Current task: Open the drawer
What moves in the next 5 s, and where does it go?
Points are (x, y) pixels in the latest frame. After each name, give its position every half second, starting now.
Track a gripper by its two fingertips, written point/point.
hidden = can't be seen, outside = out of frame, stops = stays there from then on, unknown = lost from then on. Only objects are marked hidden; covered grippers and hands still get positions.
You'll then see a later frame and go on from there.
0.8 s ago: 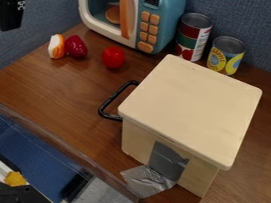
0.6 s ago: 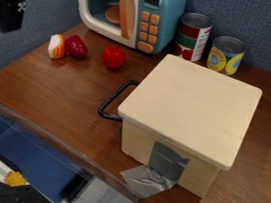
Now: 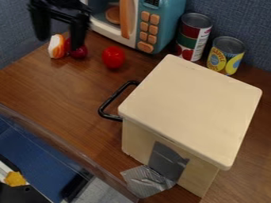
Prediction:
wooden drawer with red front: (174, 117) (174, 117) (174, 117) (174, 117) (174, 117) (163, 116) (146, 109) (135, 105) (132, 104) stops
black robot gripper: (42, 40)/(75, 50) (79, 68)/(110, 79) (92, 86)/(122, 97) (97, 99)/(124, 109) (97, 102)/(112, 108) (90, 95)/(98, 99) (72, 89)/(79, 91) (62, 84)/(70, 87) (58, 81)/(66, 85) (48, 72)/(59, 78) (29, 49)/(47, 60)

